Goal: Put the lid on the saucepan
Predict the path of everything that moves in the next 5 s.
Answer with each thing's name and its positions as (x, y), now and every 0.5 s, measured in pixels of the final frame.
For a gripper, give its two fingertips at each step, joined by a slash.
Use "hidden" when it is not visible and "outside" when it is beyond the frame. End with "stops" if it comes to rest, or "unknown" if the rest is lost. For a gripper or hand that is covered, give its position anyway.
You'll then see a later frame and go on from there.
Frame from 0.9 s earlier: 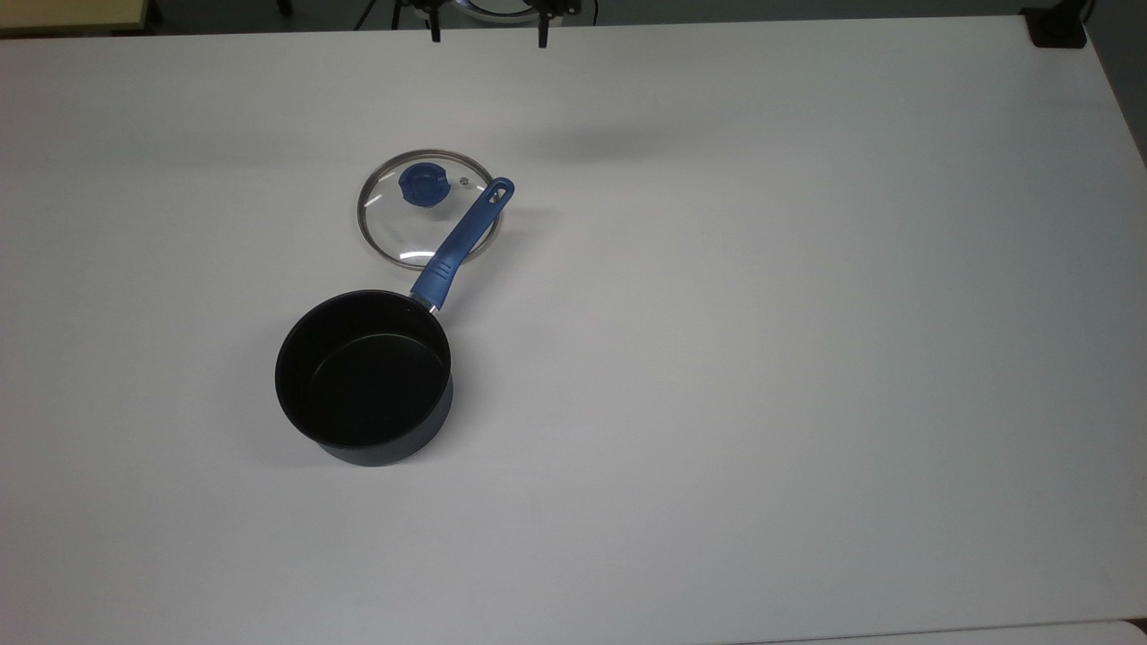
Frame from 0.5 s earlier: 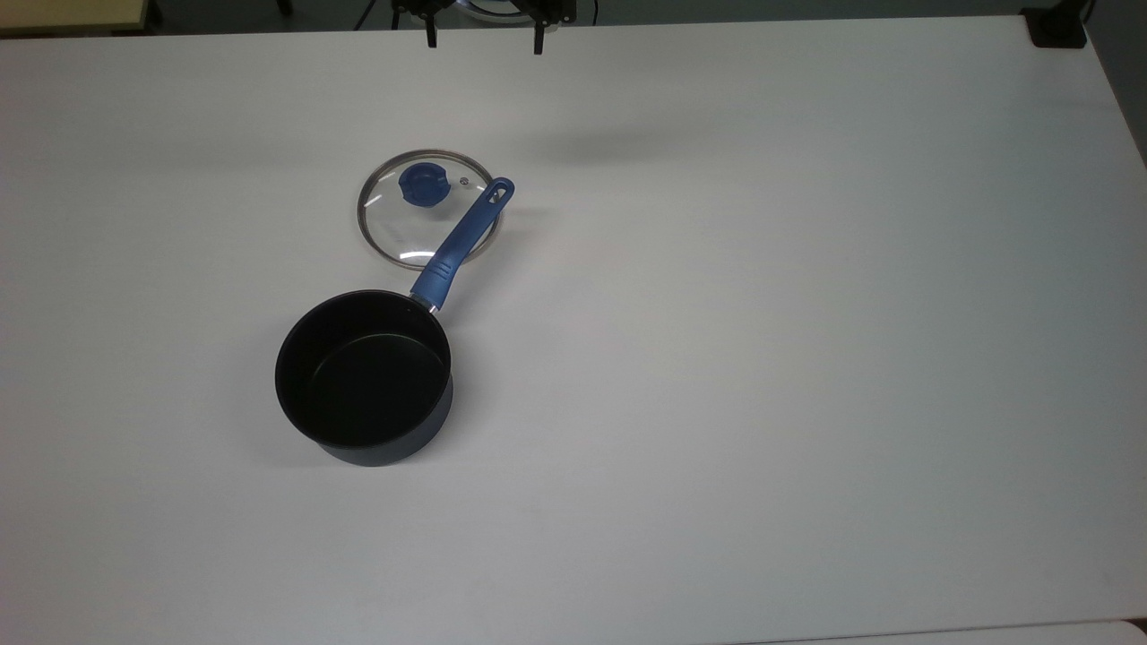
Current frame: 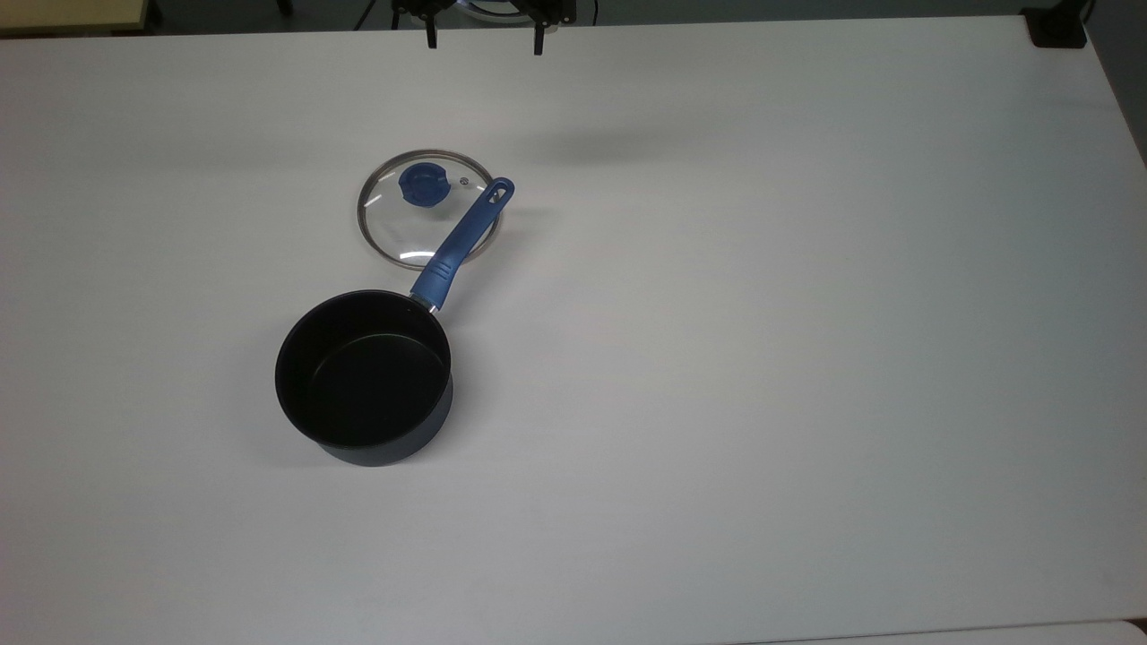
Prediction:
glass lid with blue knob: (428, 208) (428, 208) (428, 208) (428, 208) (428, 208) (420, 209) (382, 199) (314, 183) (308, 241) (328, 315) (362, 360)
gripper: (437, 39)/(533, 44) (410, 78)/(496, 58) (388, 133)/(462, 110) (381, 175)/(450, 154) (386, 192)/(447, 176) (391, 192)/(436, 181) (356, 178)/(404, 169) (275, 148)/(329, 143) (267, 208)/(325, 207) (295, 275)/(353, 281) (334, 324)/(390, 332)

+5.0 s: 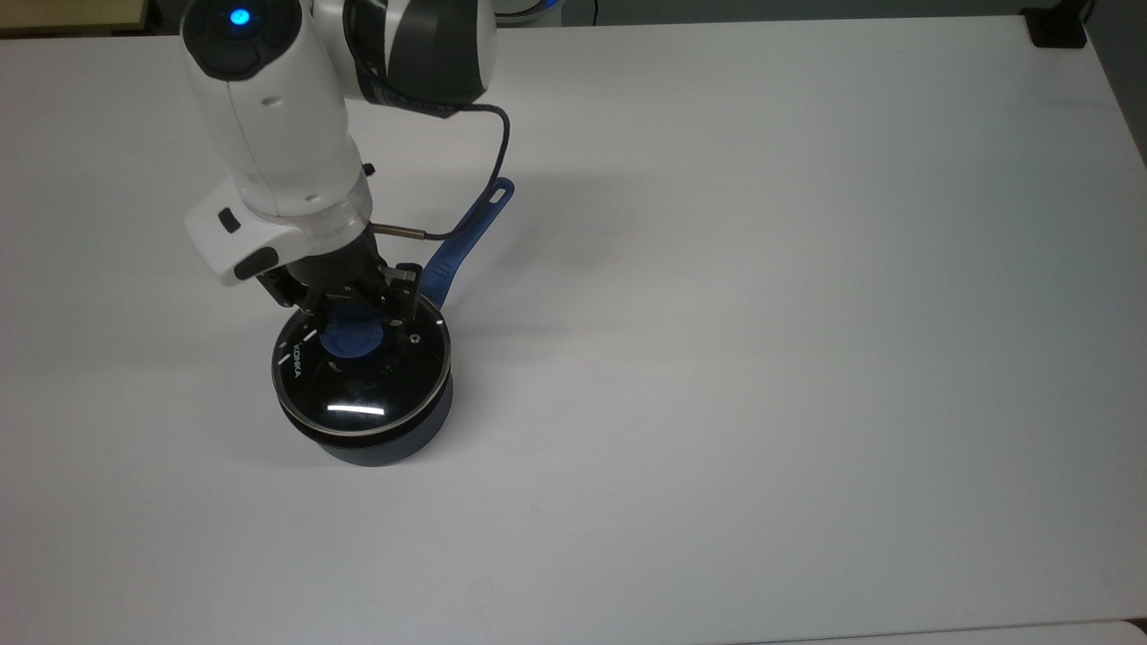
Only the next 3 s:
gripper: (333, 324)/(389, 331) (340, 328)/(396, 335) (338, 331)/(398, 339) (328, 328)/(399, 338) (333, 334)/(388, 344) (300, 297)/(392, 313) (360, 127)/(460, 137)

